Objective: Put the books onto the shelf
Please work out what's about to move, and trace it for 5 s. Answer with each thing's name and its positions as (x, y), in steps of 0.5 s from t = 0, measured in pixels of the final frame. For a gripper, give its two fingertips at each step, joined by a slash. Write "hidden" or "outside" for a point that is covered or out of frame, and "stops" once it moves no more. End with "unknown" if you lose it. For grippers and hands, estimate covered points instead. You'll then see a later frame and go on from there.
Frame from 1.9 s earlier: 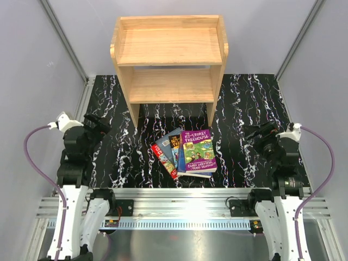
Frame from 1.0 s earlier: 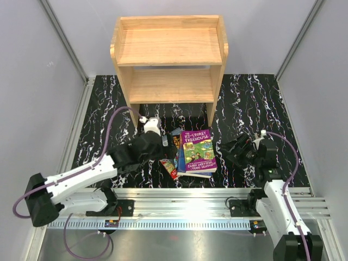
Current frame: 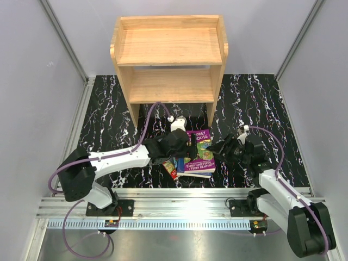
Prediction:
purple 117-Storey Treehouse book: (198, 151) (195, 152) (193, 154) (193, 155) (198, 142) (185, 76) (159, 43) (149, 38) (152, 50) (155, 55) (156, 55)
robot's left gripper: (178, 149)/(197, 150) (180, 149)/(199, 151) (180, 149)/(198, 150) (180, 148)/(198, 149) (166, 142)/(186, 143) (142, 149)/(161, 149) (136, 153)/(155, 152) (137, 153)/(156, 154) (142, 151)/(161, 153) (156, 119)/(178, 120) (125, 103)/(146, 100)
robot's right gripper: (207, 148)/(212, 153) (207, 148)/(210, 152) (201, 153)/(204, 156) (200, 158)/(201, 158) (208, 147)/(209, 147) (198, 78)/(199, 79) (164, 49)/(165, 49) (152, 30)/(157, 39) (154, 40)/(163, 48) (165, 53)/(175, 59) (203, 80)/(215, 83)

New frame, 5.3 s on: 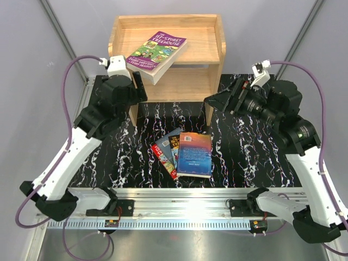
purple 117-Storey Treehouse book: (156, 55) (161, 48) (167, 41) (167, 41) (177, 41) (192, 41) (203, 40) stops
blue and orange book: (195, 155) (195, 155) (195, 155) (195, 155) (195, 155) (195, 155) (195, 155) (195, 155) (195, 155) (195, 152) (194, 148)
robot's left gripper: (124, 89)/(142, 87) (153, 73)/(168, 71) (155, 65)/(172, 64) (134, 45)/(150, 42) (153, 48)/(165, 46) (181, 41)/(191, 39) (179, 42)/(196, 38) (141, 95)/(161, 93) (143, 126)/(162, 125) (145, 127)/(163, 126) (144, 130)/(162, 129)
robot's right gripper: (206, 99)/(219, 102) (211, 108)/(224, 111) (210, 116)/(224, 119) (209, 124)/(222, 128) (211, 128)/(224, 132) (213, 134)/(227, 138) (213, 138)/(226, 142) (205, 154)/(218, 161) (199, 161)/(210, 170) (202, 164)/(205, 168) (203, 156)/(205, 158)

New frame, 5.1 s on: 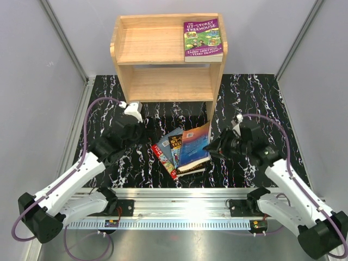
blue and orange book: (194, 146) (186, 111) (178, 76) (229, 104) (239, 109) stops
black 169-Storey Treehouse book: (186, 154) (186, 154) (186, 154) (186, 154) (186, 154) (184, 155) (182, 156) (181, 157) (192, 134) (196, 42) (195, 34)
robot's left gripper: (143, 132)/(162, 131) (141, 138)/(159, 138) (140, 138)/(158, 137) (145, 138)/(163, 137) (159, 146)/(176, 146) (169, 161)/(186, 160) (172, 164)/(189, 162) (171, 168)/(175, 167) (175, 147)/(189, 146) (155, 144)/(172, 142) (149, 132)/(169, 131)
robot's right gripper: (204, 149)/(207, 151) (201, 92)/(202, 93) (204, 49)/(206, 50) (204, 43)/(204, 43) (209, 124)/(218, 131) (195, 150)/(204, 159) (184, 156)/(192, 162) (180, 167)/(182, 169) (191, 145)/(194, 146) (189, 65)/(192, 65) (192, 49)/(193, 51)

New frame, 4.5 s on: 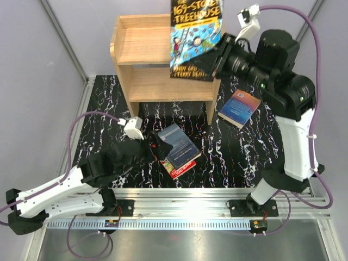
black 169-Storey Treehouse book: (196, 36) (195, 34) (187, 39) (180, 45) (174, 49) (177, 47) (182, 45) (192, 41) (201, 38) stops
robot's left gripper: (154, 146)/(171, 145) (149, 130)/(170, 130) (160, 73)/(187, 77) (113, 53)/(139, 49) (138, 54)/(157, 52) (150, 53)/(165, 50) (166, 46)/(179, 43) (176, 41)/(189, 36) (183, 36)/(197, 28) (180, 36)/(199, 26) (112, 67)/(132, 58)
robot's right gripper: (191, 60)/(194, 61) (191, 49)/(194, 51) (200, 47)/(203, 53) (212, 56)/(219, 65) (223, 90)/(233, 95) (219, 105)/(230, 112) (219, 113)/(230, 120) (218, 116)/(224, 120) (218, 120)/(224, 124) (219, 126)/(226, 130) (213, 136)/(223, 143)

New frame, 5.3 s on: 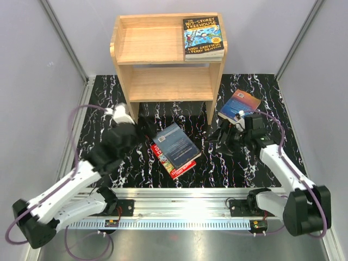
dark grey-blue book: (176, 146) (176, 146) (173, 144) (175, 143) (186, 144) (196, 133) (192, 102) (195, 93) (193, 91) (195, 86) (196, 83)
robot's left gripper: (138, 130)/(156, 124) (147, 148)/(163, 142) (149, 151)/(165, 146) (148, 153)/(164, 149) (160, 160)/(173, 155) (162, 161)/(173, 155) (154, 167)/(166, 162) (152, 167)/(164, 163) (152, 170)/(164, 167) stops
robot's right gripper: (206, 141)/(216, 150) (189, 152)/(200, 161) (185, 148)/(192, 156) (191, 150)/(192, 151) (202, 149)/(203, 150) (209, 135)/(210, 136) (207, 107)/(208, 108) (206, 102)/(207, 103) (201, 104)/(202, 106) (206, 98)/(207, 100) (205, 92)/(206, 94)

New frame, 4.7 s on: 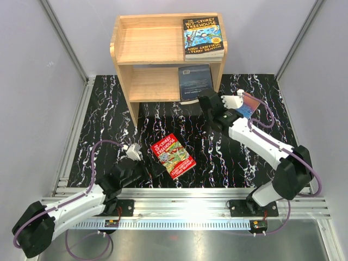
red 13-Storey Treehouse book: (173, 156) (173, 156) (173, 156) (174, 155) (175, 153) (184, 155) (194, 149) (195, 119) (191, 91) (194, 87) (193, 86)
robot's left gripper: (153, 170)/(165, 167) (153, 169)/(166, 167) (154, 169)/(166, 167) (157, 166)/(170, 162) (163, 161)/(177, 156) (170, 156)/(183, 151) (165, 158)/(178, 154) (160, 155)/(173, 152) (157, 158)/(170, 156) (158, 115)/(173, 110) (157, 99)/(175, 95)
robot's right gripper: (206, 96)/(207, 98) (203, 88)/(207, 97) (202, 96)/(210, 111) (199, 146)/(211, 154) (181, 148)/(191, 153) (186, 157)/(186, 157) (200, 156)/(201, 157) (197, 128)/(199, 129) (198, 92)/(200, 93) stops

